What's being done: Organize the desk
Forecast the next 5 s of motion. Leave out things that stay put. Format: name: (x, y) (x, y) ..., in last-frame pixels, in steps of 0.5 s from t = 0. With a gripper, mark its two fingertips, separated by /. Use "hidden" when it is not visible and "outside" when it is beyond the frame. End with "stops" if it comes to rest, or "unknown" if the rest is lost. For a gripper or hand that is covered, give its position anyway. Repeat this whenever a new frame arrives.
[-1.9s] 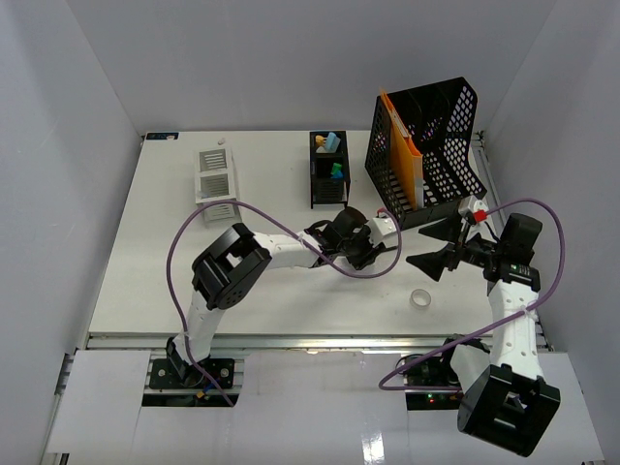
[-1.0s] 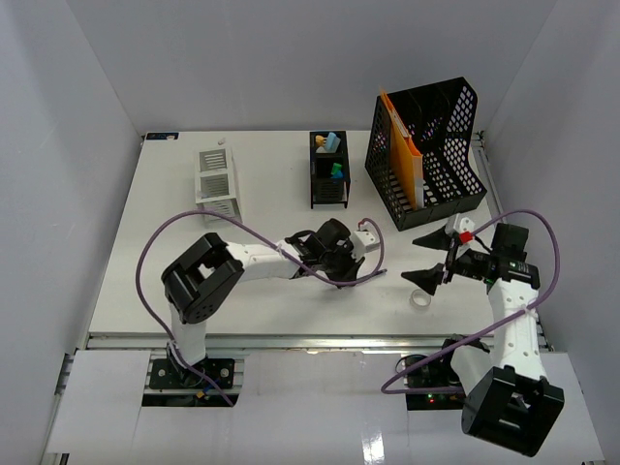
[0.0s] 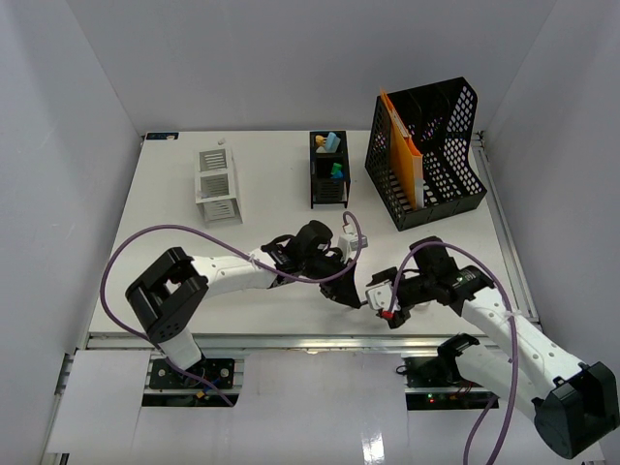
purple pen with clear cap: (362, 303) hidden (359, 300) (352, 270) (350, 248) (355, 241) (357, 244) (357, 245) (356, 247) (351, 253) (283, 212)
robot's left gripper: (360, 305)/(360, 305) (359, 301)/(360, 302) (351, 274)/(363, 282) (304, 270)/(318, 279) (325, 258)/(338, 265) (342, 255)/(353, 261) (343, 252)/(355, 260) (350, 239)/(362, 247) (357, 235)/(360, 237) (356, 237)/(359, 239) (293, 203)/(297, 204)
robot's right gripper: (375, 314)/(366, 287) (368, 301)/(367, 297) (366, 301)/(365, 297) (361, 283)/(361, 279) (356, 258)/(358, 255) (358, 253)/(360, 250) (361, 253)/(363, 251) (360, 255)/(362, 253) (358, 257)/(360, 255) (353, 270)/(362, 246) (369, 271)/(380, 239)

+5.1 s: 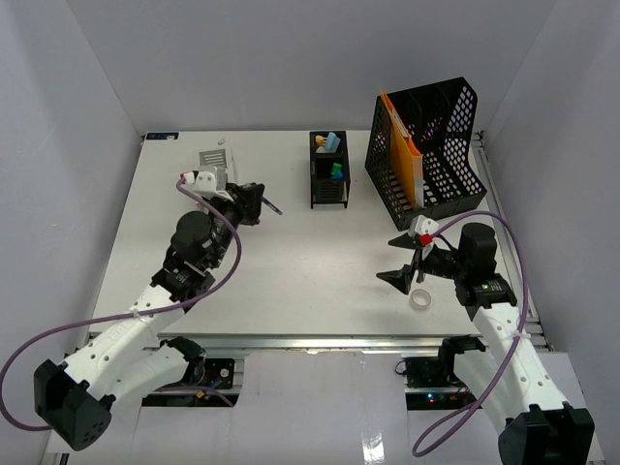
purple pen with clear cap: (266, 201) (231, 194) hidden hidden hidden hidden hidden (214, 186) stops
clear tape roll: (420, 298) (420, 298) (420, 298) (420, 298) (420, 298) (420, 298) (420, 298) (420, 298) (419, 296) (413, 287) (405, 274)
robot's left gripper: (257, 185)/(262, 185) (213, 166)/(218, 166) (205, 151)/(210, 151) (208, 153)/(213, 152) (210, 174)/(227, 173) (212, 177)/(236, 176) (243, 209)/(261, 217) (252, 218)/(266, 228) (267, 235)/(273, 243) (333, 268)/(344, 274) (389, 260)/(406, 263)
robot's right gripper: (375, 273)/(387, 243) (379, 274)/(390, 244) (380, 274)/(391, 244) (381, 273)/(392, 244) (382, 272)/(394, 245) (393, 258)/(413, 237) (419, 281)/(437, 257) (421, 295)/(427, 278) (420, 286)/(421, 283) (410, 278)/(411, 276) (403, 268)/(404, 266)

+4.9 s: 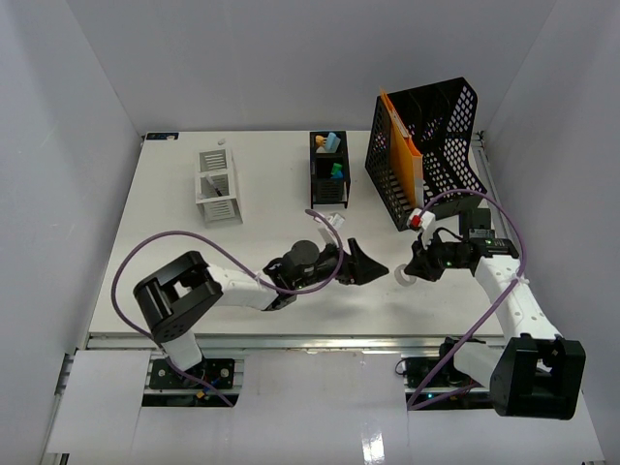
clear tape roll: (405, 275) (404, 271) (406, 265) (369, 253) (325, 231) hidden hidden hidden hidden hidden hidden
robot's left gripper: (373, 266)/(389, 269) (393, 262)/(409, 264) (402, 262)/(408, 262) (398, 266)/(403, 266) (331, 229)/(336, 230) (233, 157)/(239, 156) (214, 149)/(219, 147) (206, 148)/(212, 147) (200, 156)/(216, 150) (199, 141)/(224, 136) (237, 231)/(254, 245)
robot's right gripper: (404, 270)/(405, 268) (402, 265)/(403, 263) (405, 260)/(406, 258) (403, 263)/(418, 246) (398, 271)/(411, 251) (393, 274)/(404, 253) (393, 274)/(404, 253) (393, 274)/(405, 253) (395, 273)/(407, 252) (397, 270)/(414, 248) (401, 256)/(423, 236)

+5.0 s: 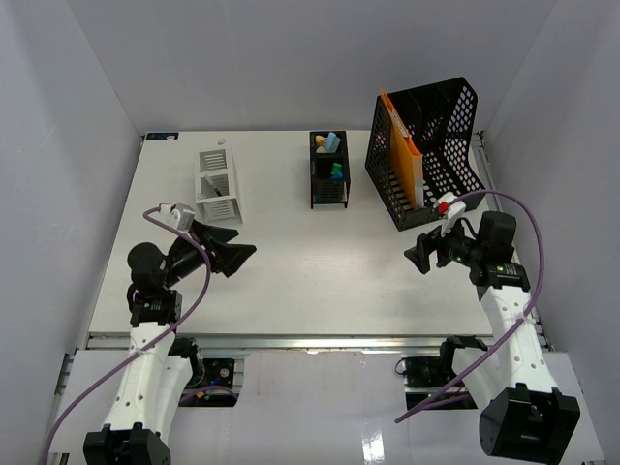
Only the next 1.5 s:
robot's right gripper: (405, 252)/(427, 234) (420, 238)/(449, 229) (430, 232)/(461, 227) (433, 231)/(464, 228)

